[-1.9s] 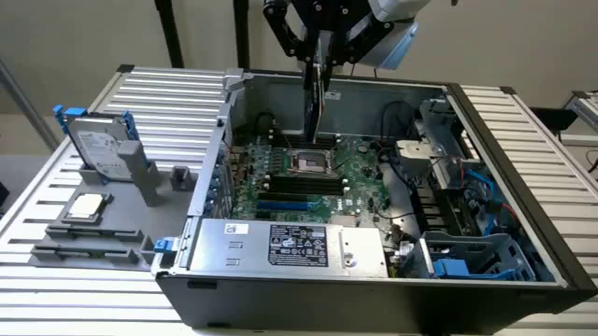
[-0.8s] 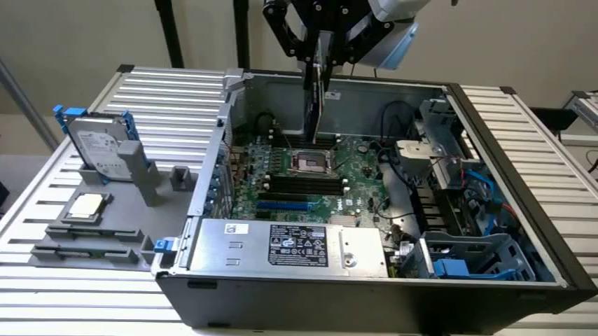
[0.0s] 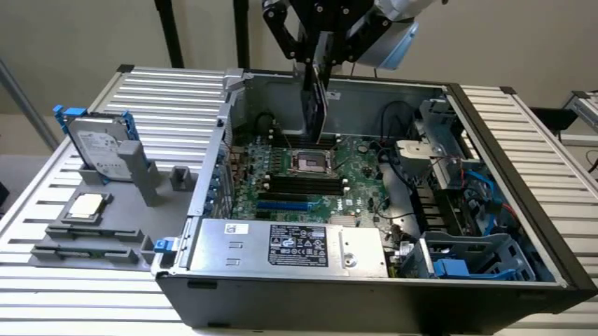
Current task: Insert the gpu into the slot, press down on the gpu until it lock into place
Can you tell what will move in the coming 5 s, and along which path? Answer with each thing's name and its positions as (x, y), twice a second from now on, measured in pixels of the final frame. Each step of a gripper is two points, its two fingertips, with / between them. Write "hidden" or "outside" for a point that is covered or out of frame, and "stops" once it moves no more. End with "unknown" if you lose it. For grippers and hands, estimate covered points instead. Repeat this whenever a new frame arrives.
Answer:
graphics card with black cooler: (314, 96) (313, 96) (312, 96) (311, 97) (310, 97) (309, 97) (308, 98) (306, 99) stops
gripper: (318, 86)/(305, 85) (317, 86)/(305, 86) (316, 86)/(304, 87) (316, 86)/(303, 88) (315, 87)/(304, 89) (315, 88)/(304, 91) (315, 88)/(305, 92) (315, 90)/(305, 94) (314, 91)/(306, 96) stops

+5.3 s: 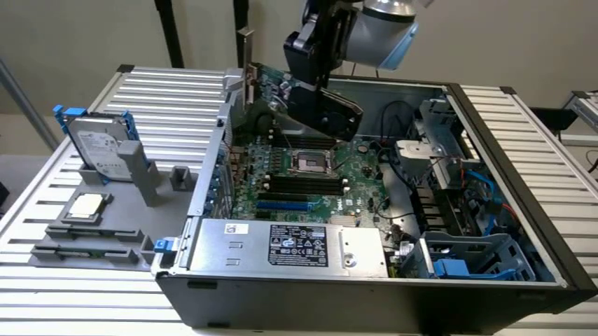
graphics card with black cooler: (303, 103) (302, 105) (301, 107) (300, 108) (299, 112) (298, 116) (298, 120) (298, 125) (297, 131) (296, 138) (295, 144)
gripper: (314, 95)/(308, 101) (313, 96)/(309, 103) (312, 99)/(309, 106) (311, 101)/(309, 109) (310, 104)/(309, 111) (309, 107)/(309, 115) (309, 111)/(309, 119) (309, 118)/(309, 126) (308, 125)/(309, 134) (308, 132)/(308, 140) (308, 135)/(308, 144)

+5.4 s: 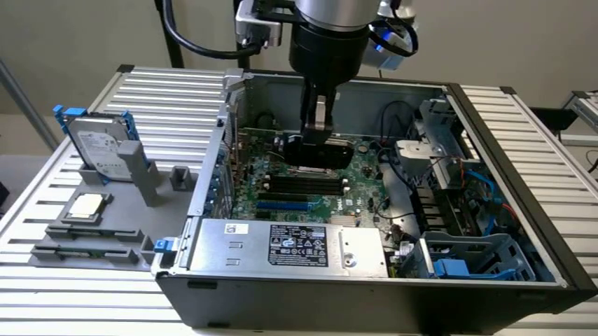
graphics card with black cooler: (294, 149) (292, 154) (290, 158) (288, 162) (286, 166) (285, 170) (283, 175) (282, 178) (280, 181) stops
gripper: (306, 140)/(306, 149) (303, 145)/(303, 154) (301, 150)/(301, 159) (298, 154)/(298, 163) (297, 158)/(297, 167) (296, 162)/(296, 171) (295, 166)/(295, 175) (293, 170)/(293, 179) (291, 173)/(291, 182) stops

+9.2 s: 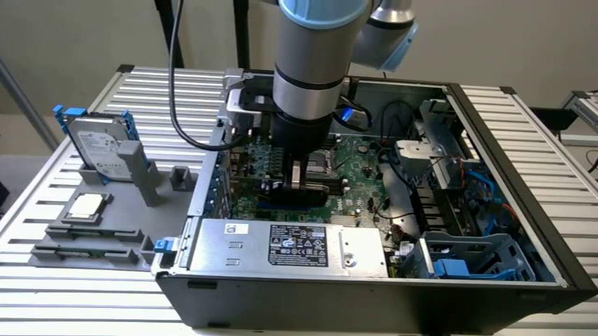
gripper: (289, 185)/(289, 193) (288, 185)/(288, 194) (288, 186)/(288, 194) (289, 186)/(289, 194) (288, 187)/(288, 195) (288, 188)/(288, 196) (288, 189)/(288, 197) (288, 189)/(288, 198) (288, 184)/(288, 196) (289, 174)/(289, 187) (288, 170)/(288, 182)

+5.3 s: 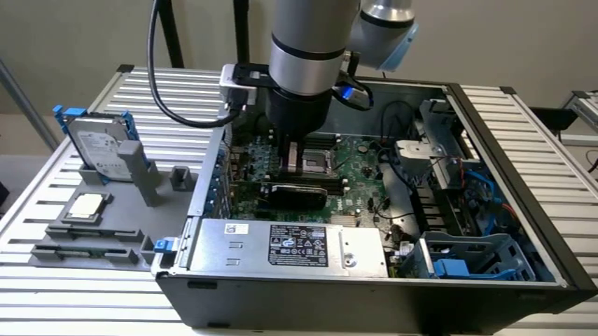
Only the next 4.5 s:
gripper: (285, 175)/(285, 176) (283, 175)/(283, 175) (283, 175)/(283, 175) (282, 174)/(282, 174) (282, 174)/(282, 174) (278, 174)/(278, 174) (268, 175)/(268, 175) (261, 175)/(261, 175) (257, 176)/(257, 176) (254, 176)/(254, 176)

